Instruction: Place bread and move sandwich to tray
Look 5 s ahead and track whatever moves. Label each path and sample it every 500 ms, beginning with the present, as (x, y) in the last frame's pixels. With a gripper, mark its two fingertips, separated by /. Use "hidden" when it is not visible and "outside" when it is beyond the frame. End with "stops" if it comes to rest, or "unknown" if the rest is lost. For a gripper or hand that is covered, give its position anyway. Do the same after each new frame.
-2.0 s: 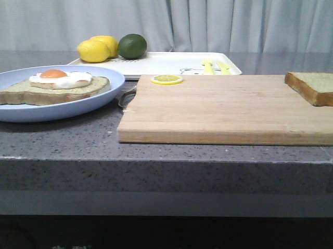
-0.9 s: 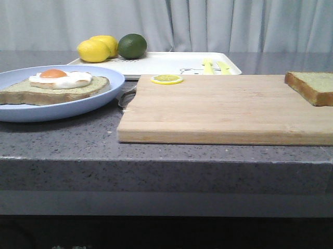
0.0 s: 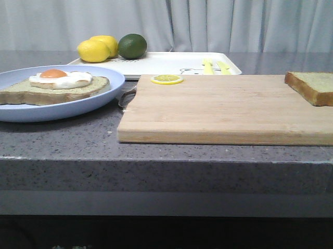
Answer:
plain bread slice: (318, 88) (318, 88) (318, 88) (318, 88) (318, 88) (318, 88) (318, 88) (316, 85) (316, 75) (253, 8) hidden

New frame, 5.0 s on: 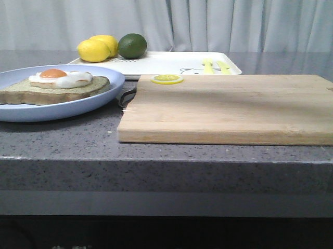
plain bread slice: hidden (14, 5) (25, 28) (37, 52) (46, 67) (51, 67) stops

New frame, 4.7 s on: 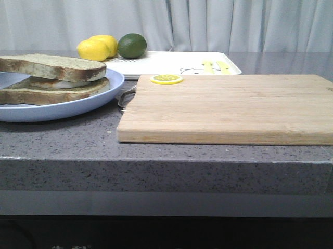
plain bread slice: (51, 68) (52, 68) (52, 68) (55, 63) (68, 32) (102, 14) (125, 34) (130, 44) stops
blue plate: (50, 94) (51, 94) (51, 94) (54, 90) (63, 59) (100, 38) (124, 54) (129, 62) stops
egg-topped bread slice: (53, 91) (54, 91) (54, 91) (55, 87) (66, 57) (104, 35) (129, 50) (133, 57) stops
fried egg: (60, 81) (61, 81) (61, 81) (62, 77) (71, 48) (109, 27) (131, 44) (136, 52) stops
left gripper: outside outside (3, 88)/(0, 99) outside (11, 29)/(3, 38) (54, 34)/(45, 38) (82, 54)/(76, 60) (93, 53)/(80, 65) outside outside outside

